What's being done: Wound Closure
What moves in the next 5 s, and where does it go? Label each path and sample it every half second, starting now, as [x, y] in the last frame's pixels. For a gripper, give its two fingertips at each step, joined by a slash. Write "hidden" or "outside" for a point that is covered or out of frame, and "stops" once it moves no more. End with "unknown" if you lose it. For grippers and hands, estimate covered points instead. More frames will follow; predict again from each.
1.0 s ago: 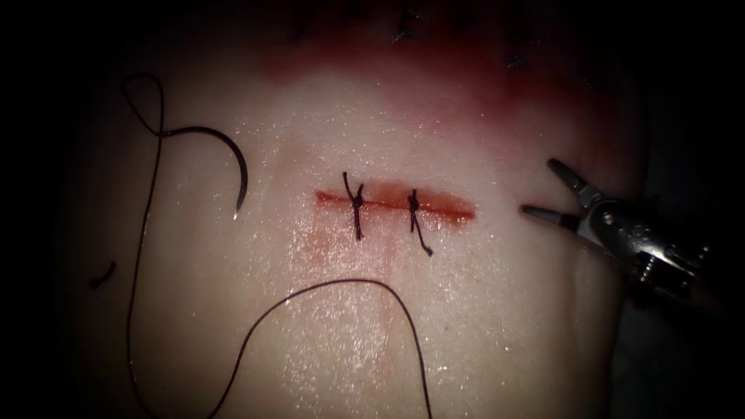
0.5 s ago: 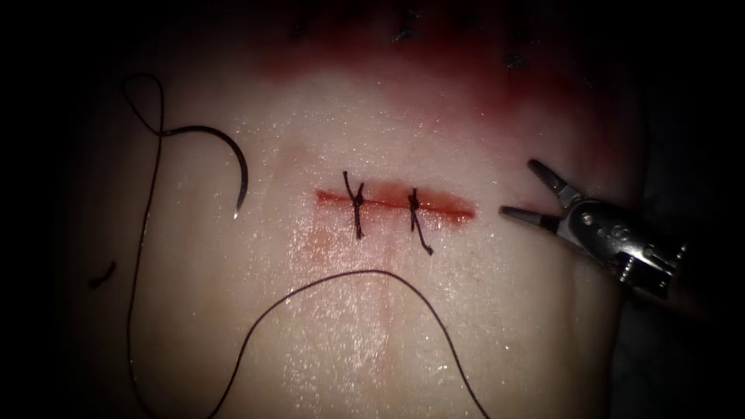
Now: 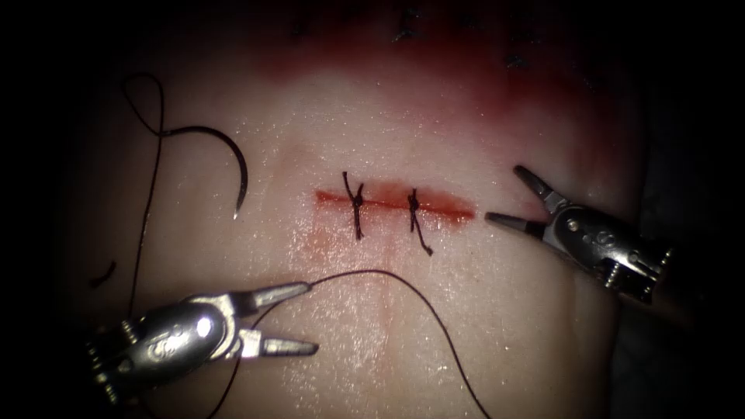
short black suture tail: [424, 242] [424, 242] [424, 242] [423, 242] [421, 242] [414, 231] [406, 221] [400, 215] hidden hidden hidden
left gripper: [310, 286]/[317, 348] [411, 239]/[421, 294] [432, 240]/[440, 290] [428, 234]/[435, 275] [432, 243]/[433, 250] [420, 229]/[422, 236] [409, 215]/[411, 222] [402, 209]/[404, 216] [409, 218]/[412, 224] [412, 222]/[415, 228] [415, 224]/[417, 231]
right gripper: [516, 168]/[487, 215] [514, 169]/[485, 218] [513, 171]/[483, 220] [513, 172]/[483, 221] [512, 173]/[483, 222] [467, 177]/[445, 229] [423, 181]/[406, 236] [387, 179]/[375, 236] [364, 180]/[357, 234] [363, 182]/[355, 235] [357, 199]/[354, 225]

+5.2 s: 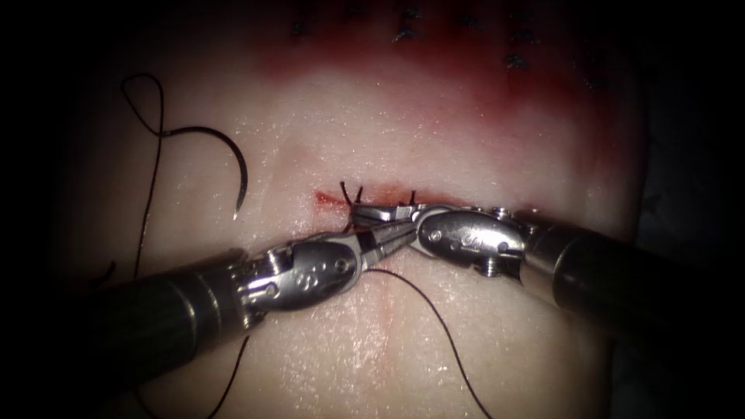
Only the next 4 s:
short black suture tail: hidden [399, 244] [337, 247] [262, 257] [237, 262] [233, 261] hidden hidden hidden
left gripper: [416, 226]/[418, 233] [412, 237]/[415, 244] [345, 247]/[347, 254] [268, 256]/[271, 264] [233, 264]/[240, 281] [211, 267]/[226, 300] [237, 239]/[250, 281] [263, 211]/[274, 263] [278, 194]/[289, 251]
right gripper: [353, 211]/[353, 218] [366, 196]/[358, 232] [421, 194]/[406, 250] [461, 198]/[444, 254] [471, 198]/[452, 254] [475, 199]/[455, 255] [494, 199]/[474, 260] [513, 199]/[493, 265] [525, 199]/[504, 268]

